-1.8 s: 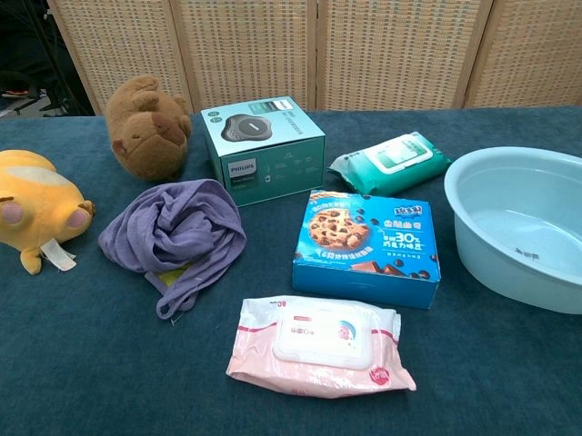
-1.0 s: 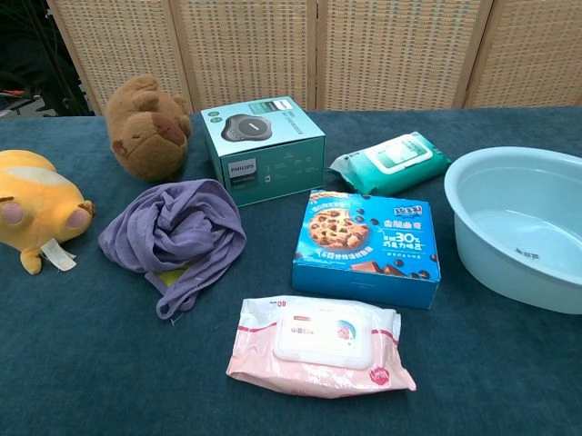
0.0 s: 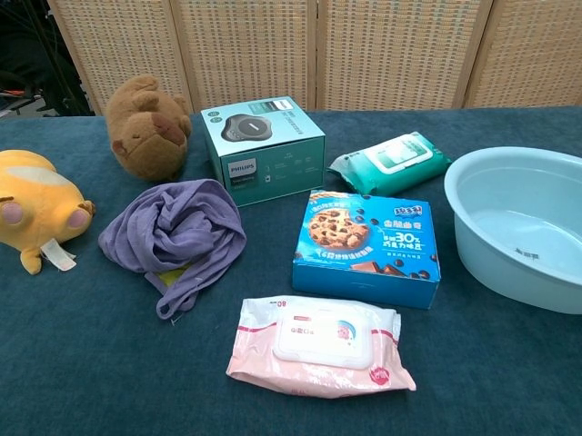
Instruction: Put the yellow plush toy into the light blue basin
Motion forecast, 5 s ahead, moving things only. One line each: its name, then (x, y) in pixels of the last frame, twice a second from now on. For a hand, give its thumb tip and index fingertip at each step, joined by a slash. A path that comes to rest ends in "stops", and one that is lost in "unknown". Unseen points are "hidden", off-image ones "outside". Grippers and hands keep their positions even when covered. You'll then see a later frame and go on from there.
yellow plush toy: (32, 200) (32, 200) (32, 200) (32, 200) (34, 201) (35, 203) (42, 197) (50, 137) (93, 99) (201, 111) (303, 148)
left robot hand: outside outside (0, 191)/(9, 134) (0, 196)/(24, 144) (0, 197)/(46, 158) (0, 192)/(50, 161) (2, 180)/(41, 154) (5, 117)/(47, 87) (45, 78)/(89, 41) (153, 96)/(195, 49) (254, 142)/(289, 87)

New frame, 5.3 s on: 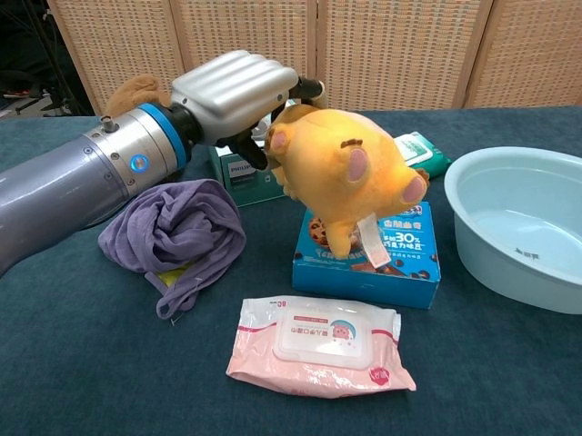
yellow plush toy: (341, 169) (355, 208) (355, 208) (355, 208) (355, 208) (355, 208) (355, 208) (355, 208) (355, 208) (355, 208) (355, 213)
left robot hand: (288, 163)/(322, 108) (275, 207)/(336, 129) (226, 136)/(275, 37) outside outside outside outside outside outside outside outside
right robot hand: outside outside outside outside outside outside (580, 123)/(547, 32) (451, 137)/(405, 49) (327, 160)/(311, 94) (316, 171)/(307, 110) (324, 197)/(316, 137)

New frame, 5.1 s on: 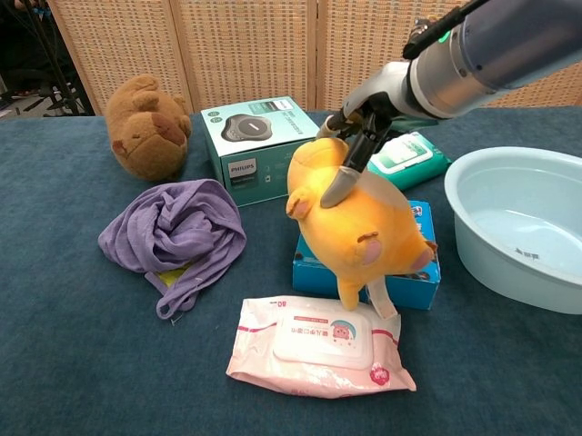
yellow plush toy: (355, 214) (360, 218) (372, 218) (386, 195) (418, 140) (491, 98) (562, 91) (580, 108) (580, 130) (568, 163) (546, 194)
right robot hand: (326, 203)/(317, 144) (336, 212)/(329, 150) (347, 201)/(337, 149) (361, 173)/(349, 125) (398, 113)/(386, 65) (479, 68)/(469, 19) (546, 54)/(538, 4) outside outside outside outside

